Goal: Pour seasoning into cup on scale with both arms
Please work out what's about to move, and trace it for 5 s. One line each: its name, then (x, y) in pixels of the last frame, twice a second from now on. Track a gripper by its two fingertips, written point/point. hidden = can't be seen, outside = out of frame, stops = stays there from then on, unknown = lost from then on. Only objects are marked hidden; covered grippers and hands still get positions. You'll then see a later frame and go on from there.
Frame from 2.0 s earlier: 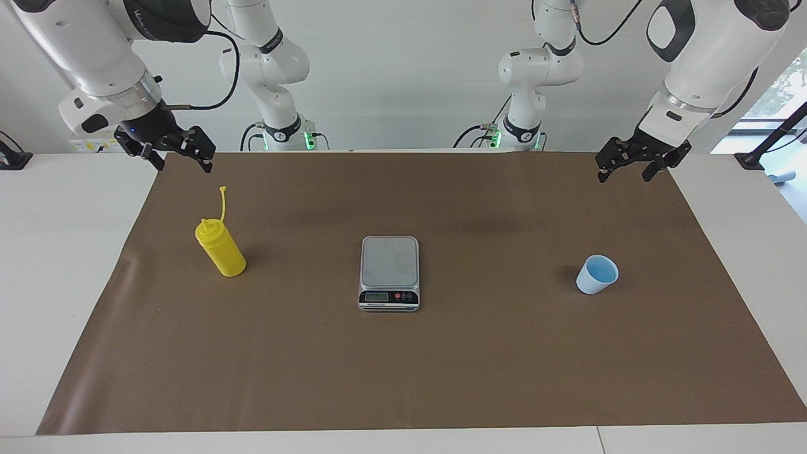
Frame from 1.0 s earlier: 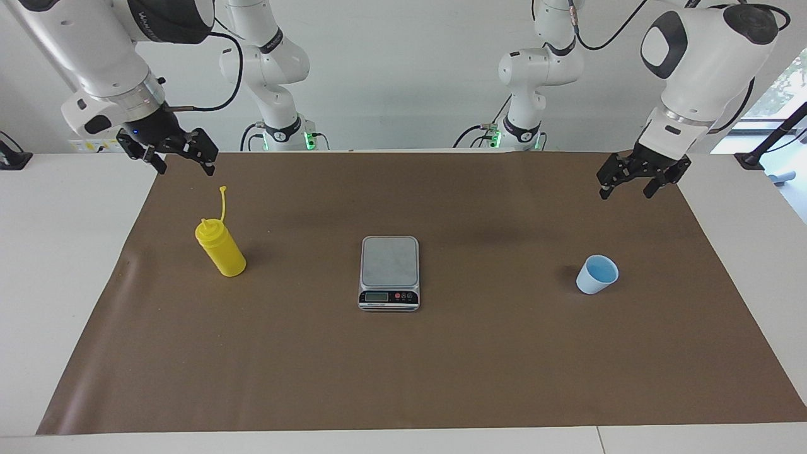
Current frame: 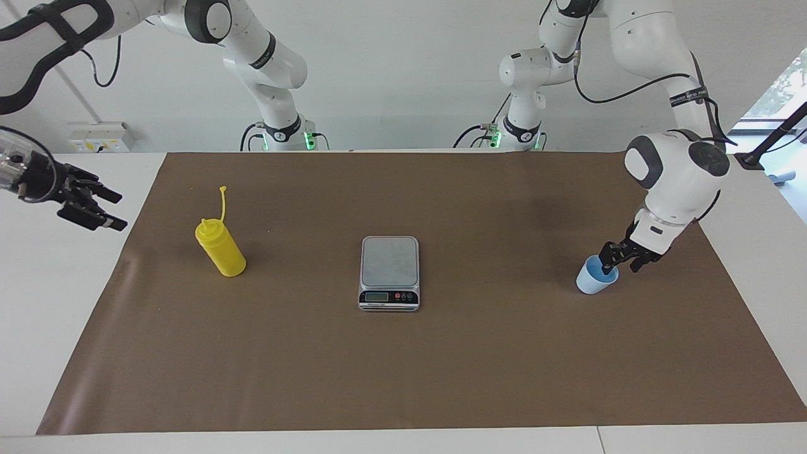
yellow squeeze bottle: (221, 247) (221, 247) (221, 247) (221, 247) (221, 247) (221, 247) (221, 247) (220, 248) (225, 252) (263, 259) (306, 258)
light blue cup: (596, 274) (596, 274) (542, 268) (472, 261) (403, 254) (393, 256) stops
robot's left gripper: (607, 271)/(635, 269) (612, 274)/(614, 274) (562, 267)/(564, 267) (452, 244)/(453, 243) (412, 248)/(413, 248) (401, 252)/(411, 250) (417, 243)/(451, 234) (493, 233)/(529, 227) (560, 215)/(598, 211) (597, 182)/(639, 180) (603, 175)/(644, 174)
robot's right gripper: (119, 200)/(124, 225) (128, 220)/(119, 251) (164, 233)/(151, 266) (200, 236)/(187, 268) (225, 245)/(214, 274) (238, 247)/(227, 275) (241, 247)/(229, 275) (242, 250)/(232, 273) (242, 258)/(234, 279) (273, 263)/(266, 287) (311, 258)/(306, 281)

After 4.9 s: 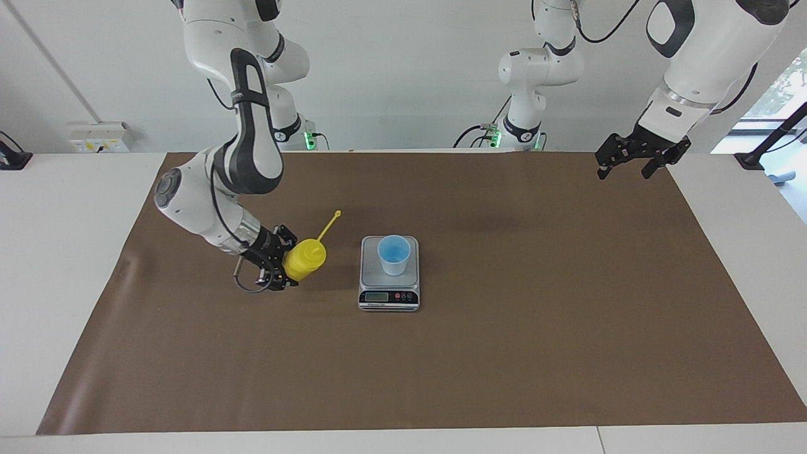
yellow squeeze bottle: (304, 259) (314, 255) (323, 252) (333, 249) (333, 252) (333, 256) (332, 261) (339, 260) (335, 259) (294, 240) (228, 225)
robot's right gripper: (302, 261)/(296, 284) (325, 254)/(322, 276) (318, 255)/(319, 276) (311, 247)/(314, 270) (311, 248)/(315, 272) (305, 253)/(309, 278) (306, 255)/(310, 280) (314, 254)/(319, 278) (310, 254)/(315, 278) (272, 236)/(275, 262) (223, 233)/(220, 259)

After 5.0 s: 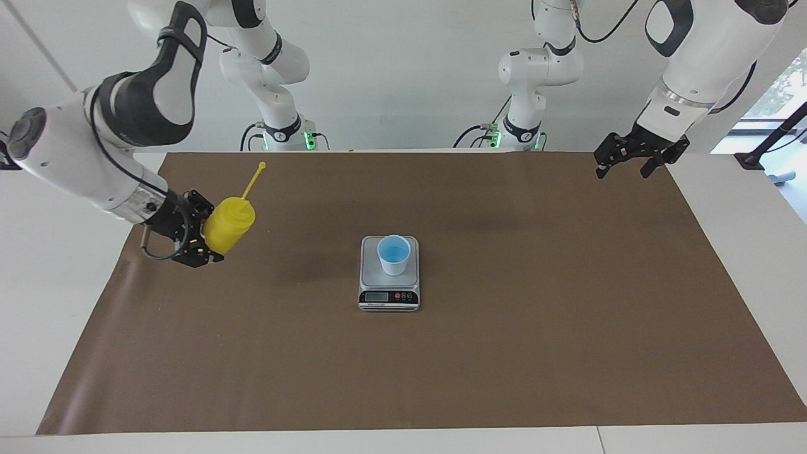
yellow squeeze bottle: (227, 224) (192, 226) (201, 237) (210, 248) (216, 253) stops
robot's right gripper: (223, 233)/(220, 259) (214, 233)/(203, 255) (227, 253)/(215, 273) (235, 254)/(224, 275) (240, 258)/(229, 278) (244, 258)/(230, 283) (220, 238)/(207, 265) (165, 203)/(158, 228) (153, 178)/(162, 201) (174, 164)/(194, 183) (159, 152)/(194, 165)

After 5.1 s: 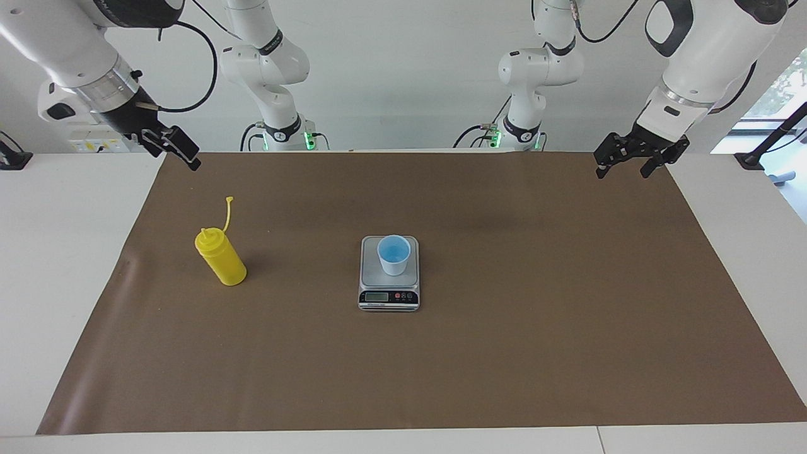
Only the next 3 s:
robot's right gripper: (159, 153)/(195, 166) (165, 159)/(204, 171) (167, 164)/(208, 173) (164, 165)/(205, 173) (149, 172)/(195, 172) (149, 173)/(194, 174) unknown

